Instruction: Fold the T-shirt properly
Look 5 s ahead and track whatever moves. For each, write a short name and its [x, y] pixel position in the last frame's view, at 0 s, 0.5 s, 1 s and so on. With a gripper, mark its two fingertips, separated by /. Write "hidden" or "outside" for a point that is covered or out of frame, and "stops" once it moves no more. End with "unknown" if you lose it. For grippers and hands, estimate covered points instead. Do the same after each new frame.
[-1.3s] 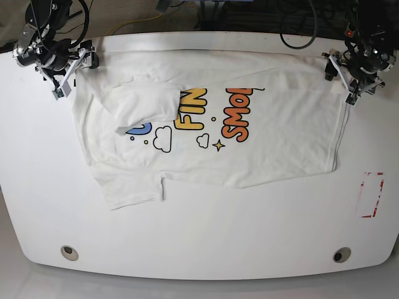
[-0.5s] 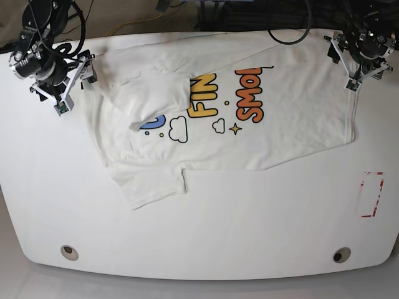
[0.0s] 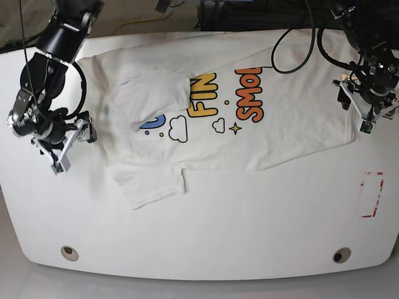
white printed T-shirt: [215, 107] [215, 107] [215, 107] [215, 108] [216, 113] [217, 118] [219, 122] [223, 119] [229, 97] [230, 89] [230, 88]
robot's left gripper: [369, 117]/[347, 110] [377, 136]/[355, 130] [380, 136]/[359, 130] [374, 141]/[346, 135] [356, 148]/[329, 145] [336, 154]/[334, 154] [346, 171]/[344, 170] [357, 155]/[355, 155] [361, 131]/[360, 131] [374, 101]/[355, 93] [378, 112]/[357, 102]
robot's right gripper: [94, 142]/[70, 148] [116, 188]/[95, 189] [131, 180]/[111, 180] [139, 177]/[139, 177] [138, 177]/[138, 177] [138, 177]/[137, 178] [124, 193]/[123, 194] [108, 177]/[108, 177] [110, 129]/[109, 129] [117, 95]/[104, 102] [118, 106]/[98, 115]

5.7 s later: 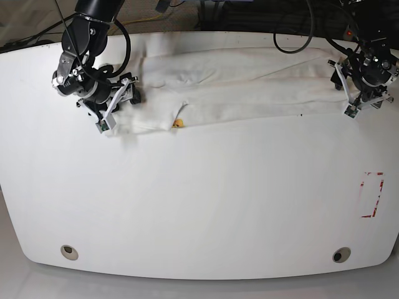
white printed T-shirt: [234, 88] [239, 92] stops
robot's left gripper: [355, 103]/[336, 92] [383, 99]/[365, 87] [397, 104]/[379, 91] [370, 128]/[350, 117] [361, 106]/[343, 97] [362, 94]/[353, 89] [358, 92]/[358, 92] [382, 98]/[382, 97] [390, 88]/[376, 77] [370, 97]/[355, 87] [353, 83]/[338, 74]
robot's right gripper: [134, 103]/[116, 108] [124, 115]/[106, 120] [123, 115]/[105, 120] [123, 116]/[105, 120] [123, 115]/[105, 120] [124, 116]/[106, 120] [128, 116]/[110, 120] [130, 116]/[112, 120] stops

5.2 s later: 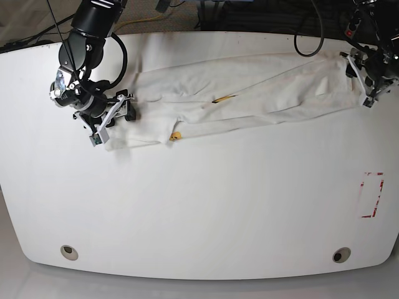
robot's left gripper: [365, 86]/[350, 79] [363, 85]/[348, 79] [350, 89]/[335, 83] [340, 89]/[326, 83] [334, 87]/[332, 86] [359, 97]/[357, 95] [381, 91]/[378, 90] [397, 93]/[380, 82] [396, 97]/[379, 87] [390, 78]/[373, 73] [357, 84]/[339, 77]
robot's right gripper: [132, 116]/[114, 120] [132, 116]/[114, 120] [132, 116]/[114, 120] [132, 116]/[114, 119] [132, 116]/[114, 119] [132, 116]/[114, 119] [133, 115]/[115, 119] [133, 112]/[114, 116] [141, 115]/[122, 122] [141, 106]/[123, 110] [130, 110]/[112, 114]

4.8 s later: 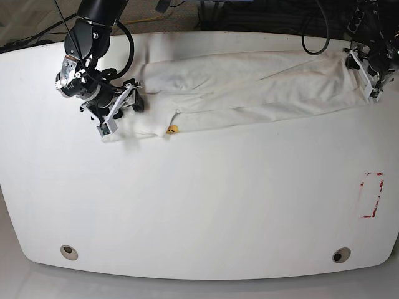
white printed T-shirt: [240, 92] [233, 99] [226, 107] [225, 107] [224, 107] [215, 107] [206, 108] [199, 109] [197, 109] [194, 108] [190, 106]
robot's left gripper: [366, 76]/[349, 70] [356, 97]/[338, 91] [383, 106]/[362, 103] [369, 103]/[352, 105] [349, 113]/[333, 115] [339, 104]/[336, 104] [297, 117]/[293, 115] [240, 125]/[237, 122] [226, 131]/[215, 122] [233, 149]/[219, 134] [271, 122]/[259, 110]
robot's right gripper: [138, 107]/[119, 112] [121, 118]/[103, 121] [119, 116]/[101, 119] [119, 116]/[101, 119] [122, 116]/[104, 119] [122, 116]/[104, 119] [125, 116]/[107, 119] [130, 117]/[112, 120] [131, 117]/[113, 120] [131, 117]/[113, 120] [113, 133]/[85, 136]

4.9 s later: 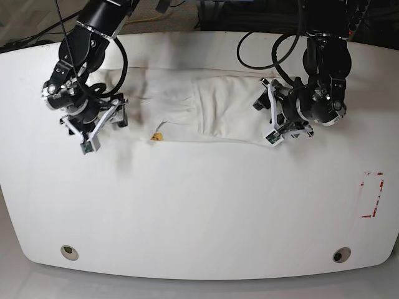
white printed T-shirt: [190, 106] [188, 104] [188, 104] [189, 104] [183, 109] [161, 123] [173, 124] [181, 123] [188, 121] [195, 121] [197, 121]
robot's left gripper: [269, 126]/[256, 112] [273, 114]/[263, 103] [288, 118]/[278, 109] [288, 112]/[278, 103] [273, 115]/[263, 108] [224, 117]/[214, 108] [220, 115]/[211, 106] [220, 115]/[211, 106] [236, 123]/[225, 115] [288, 132]/[276, 125] [312, 127]/[301, 120]
robot's right gripper: [123, 124]/[101, 128] [89, 130]/[62, 123] [110, 115]/[87, 107] [135, 118]/[113, 113] [117, 115]/[116, 115] [117, 135]/[114, 135] [165, 142]/[162, 143] [193, 131]/[180, 140] [207, 118]/[181, 144] [201, 112]/[173, 135] [222, 120]/[195, 141]

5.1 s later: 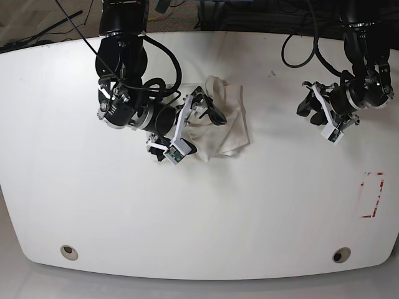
white printed T-shirt: [198, 121] [198, 121] [198, 121] [201, 122] [201, 122] [200, 121] [201, 120] [203, 121] [209, 122] [220, 122] [223, 121]
robot's left gripper: [311, 126]/[300, 119] [304, 121]/[293, 113] [303, 122]/[292, 114] [281, 129]/[271, 117] [285, 133]/[275, 121] [305, 156]/[294, 144] [240, 137]/[231, 123] [222, 113]/[215, 99] [257, 129]/[251, 116] [295, 170]/[285, 158] [289, 150]/[278, 139]
robot's right gripper: [220, 125]/[193, 148] [210, 102]/[184, 124] [246, 123]/[222, 142] [238, 134]/[213, 158] [234, 107]/[210, 128] [253, 110]/[230, 135] [179, 156]/[155, 170] [157, 164]/[145, 168] [154, 149]/[142, 154] [168, 130]/[156, 139] [158, 146]/[145, 154]

